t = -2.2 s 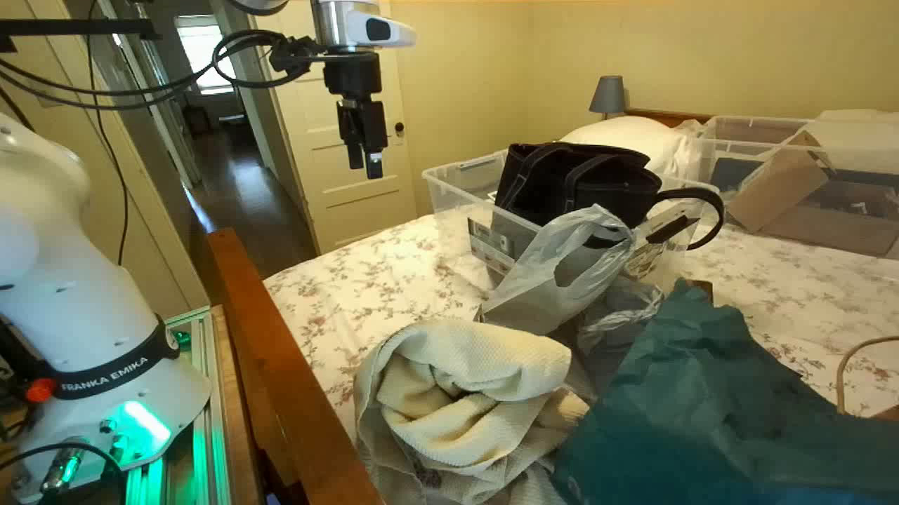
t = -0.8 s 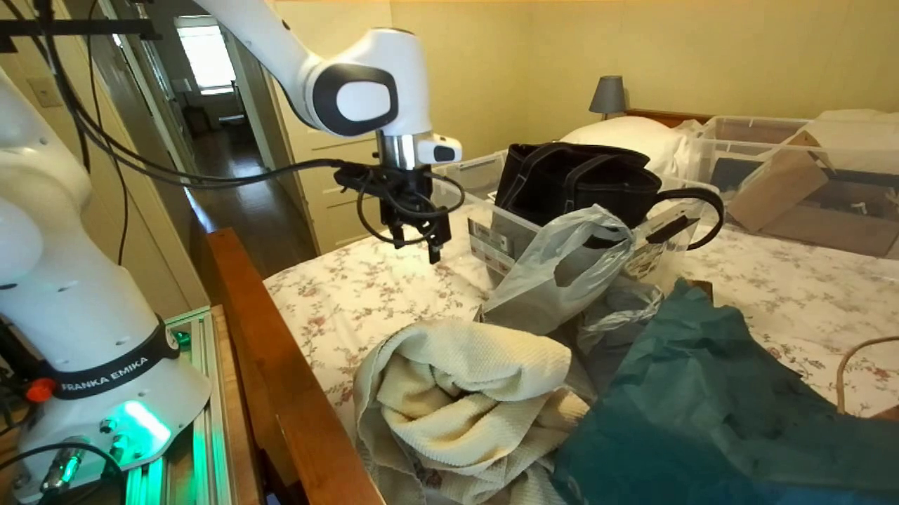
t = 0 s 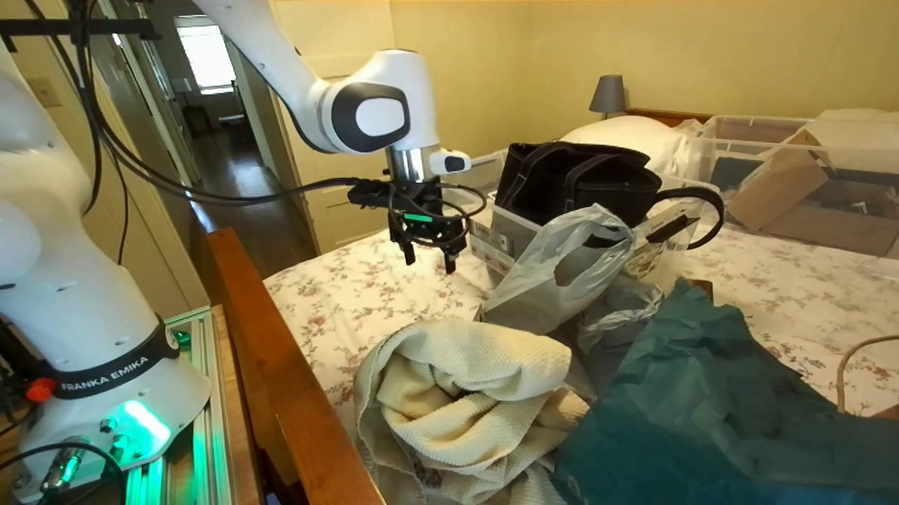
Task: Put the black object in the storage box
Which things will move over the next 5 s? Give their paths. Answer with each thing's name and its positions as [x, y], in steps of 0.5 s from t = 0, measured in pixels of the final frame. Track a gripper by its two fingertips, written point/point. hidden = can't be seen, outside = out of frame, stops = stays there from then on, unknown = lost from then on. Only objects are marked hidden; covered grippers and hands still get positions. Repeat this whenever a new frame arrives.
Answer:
gripper: [450, 272]/[414, 265] [481, 293]/[439, 289] [499, 310]/[455, 307] [505, 324]/[468, 324] [506, 325]/[472, 325] [501, 327]/[483, 327] [495, 329]/[493, 329] [492, 331]/[491, 331] [486, 334]/[485, 334] [475, 335]/[473, 335] [461, 329]/[460, 329]

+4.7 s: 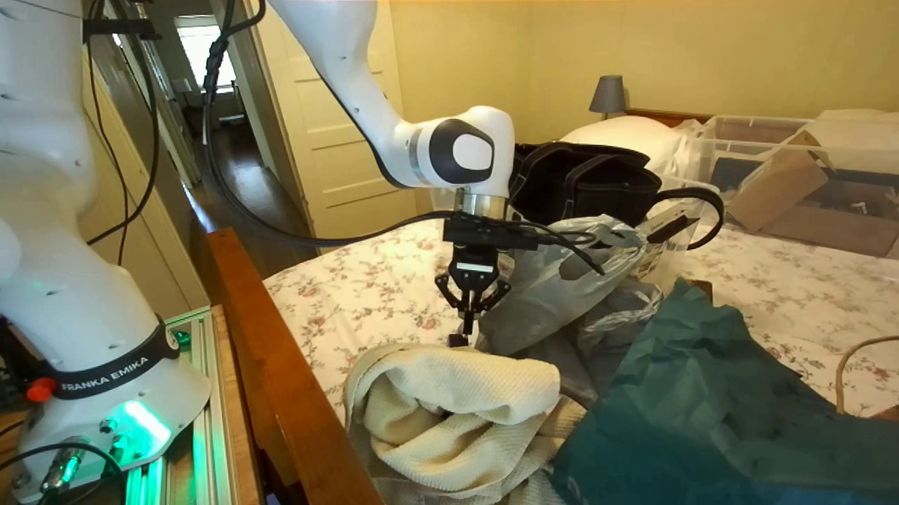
black packaged object: [458, 380] [453, 368] [449, 353] [449, 332] [445, 303] [443, 279] [443, 271] [444, 263] [445, 230] [432, 195] [427, 173]
cream knitted blanket: [459, 424] [457, 423] [455, 420] [455, 413] [453, 405] [452, 408] [452, 416] [452, 423] stops
gripper: [469, 333]/[468, 333] [459, 326]/[458, 326] [455, 307]/[454, 307] [459, 286]/[458, 285] [456, 256]/[455, 256] [451, 216]/[450, 215] [450, 213]/[449, 213] [453, 209]/[452, 209] [448, 176]/[448, 176] [434, 141]/[433, 141] [431, 125]/[430, 125]

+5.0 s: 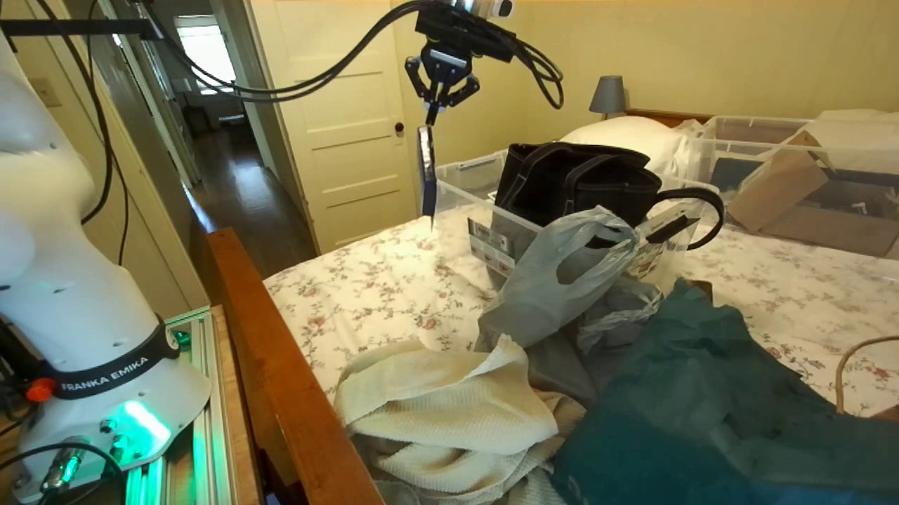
black packaged object: [427, 173] [435, 162] [448, 153] [462, 144] [476, 135] [485, 139] [493, 144] [511, 144] [520, 149] [523, 156] [527, 163]
gripper: [431, 125]/[430, 125] [440, 115]/[439, 115] [442, 114]/[441, 113] [453, 89]/[452, 89] [477, 92]/[476, 92] [487, 96]/[486, 96] [494, 104]/[493, 104] [511, 106]/[510, 106] [527, 108]/[526, 108] [529, 124]/[528, 124] [536, 128]/[536, 128]

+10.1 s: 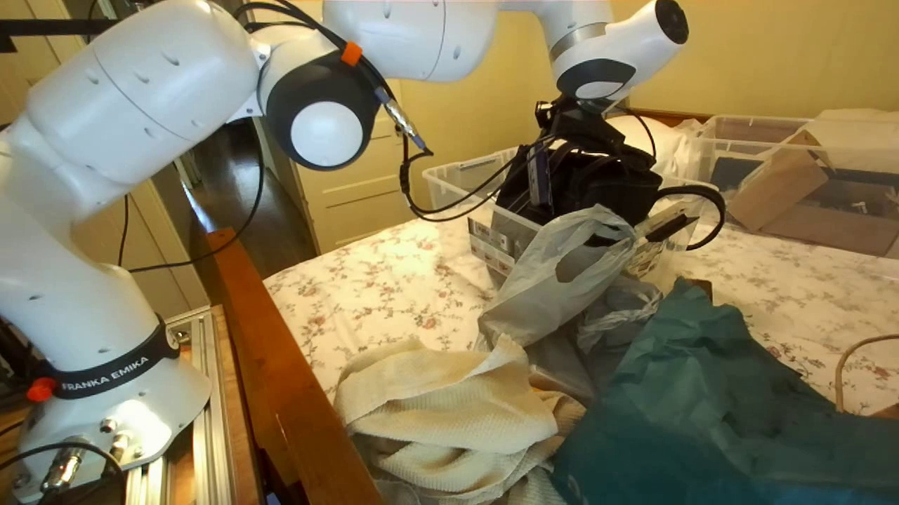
black packaged object: [539, 178] [540, 180] [542, 184] [541, 178] [541, 180] [541, 181] [540, 175] [543, 172] [550, 170] [555, 171] [561, 171]
gripper: [543, 140]/[543, 140] [545, 143]/[544, 143] [549, 151]/[548, 151] [545, 140]/[544, 140] [544, 142]/[544, 142] [543, 144]/[543, 144] [546, 138]/[545, 138] [546, 130]/[546, 130] [560, 131]/[559, 131] [567, 130]/[566, 131] [581, 135]/[578, 136]

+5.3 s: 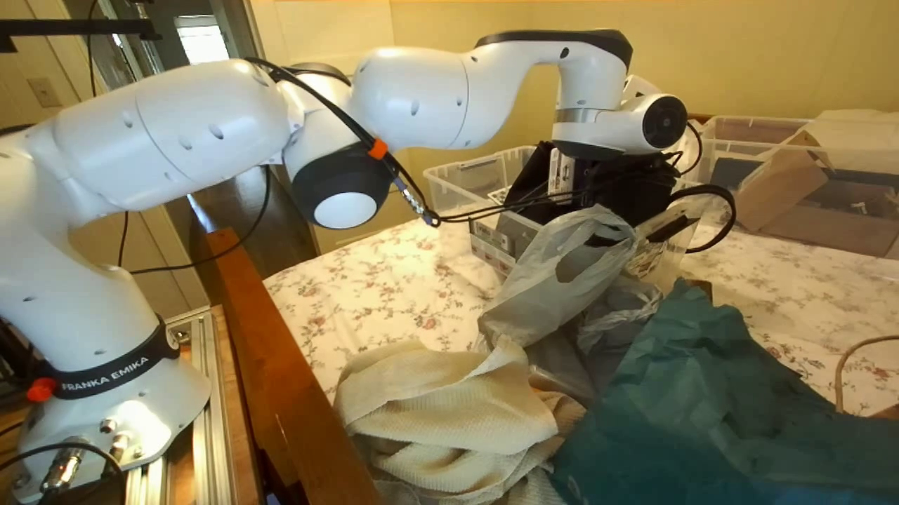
black packaged object: [563, 171] [567, 177] [573, 180] [575, 182] [575, 182] [574, 183] [571, 184] [569, 186] [568, 191] [567, 196] [566, 199]
gripper: [583, 138]/[580, 139] [591, 147]/[590, 147] [611, 153]/[611, 153] [623, 141]/[609, 140] [637, 109]/[601, 104] [613, 123]/[583, 117] [592, 126]/[583, 125] [590, 132]/[590, 132] [592, 149]/[592, 149] [600, 161]/[600, 161] [595, 173]/[594, 173]

